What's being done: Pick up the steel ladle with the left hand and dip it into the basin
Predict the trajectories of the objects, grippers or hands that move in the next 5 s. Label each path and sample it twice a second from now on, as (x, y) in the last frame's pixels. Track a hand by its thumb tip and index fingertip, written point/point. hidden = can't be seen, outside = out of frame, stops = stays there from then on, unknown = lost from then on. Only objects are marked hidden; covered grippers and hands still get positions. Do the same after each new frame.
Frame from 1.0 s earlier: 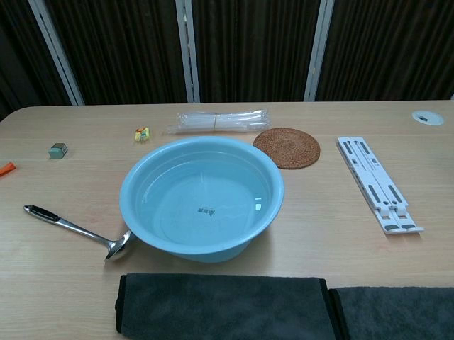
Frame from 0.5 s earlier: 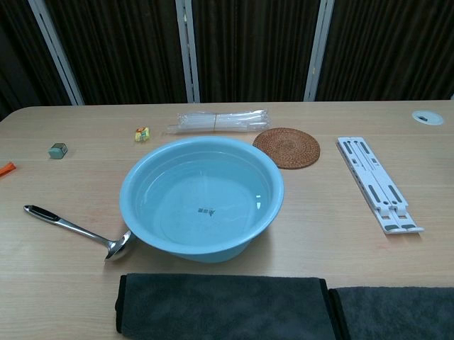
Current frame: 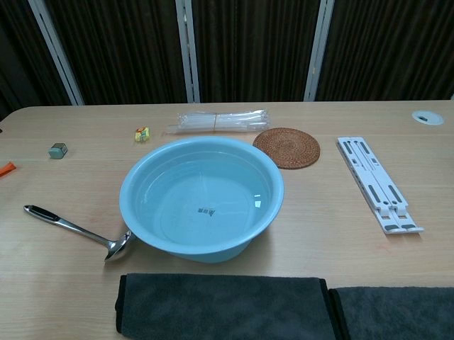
steel ladle: (84, 233) (84, 233) (84, 233) (84, 233) (84, 233) (81, 234) (75, 235) (62, 242) (54, 244) (58, 244) (76, 204)
left robot hand: outside (21, 212)/(34, 198) (44, 222)/(56, 208) (60, 226)/(70, 213) (67, 232)/(75, 223) (61, 230)/(64, 222) (48, 227)/(50, 219) (28, 231)/(30, 222) (13, 230)/(16, 221) (16, 227)/(20, 217) (39, 190)/(42, 180)

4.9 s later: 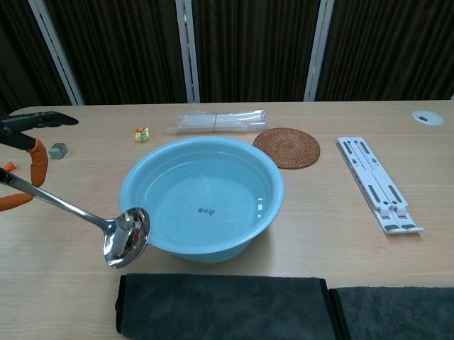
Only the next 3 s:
steel ladle: (72, 210) (94, 178) (118, 167) (164, 175) (184, 186) (192, 200) (180, 188)
left robot hand: (33, 195)/(36, 186) (62, 169)/(65, 160) (90, 161)/(91, 153) (133, 167)/(133, 159) (153, 177)/(155, 169) (161, 190)/(162, 181) (145, 178)/(147, 170)

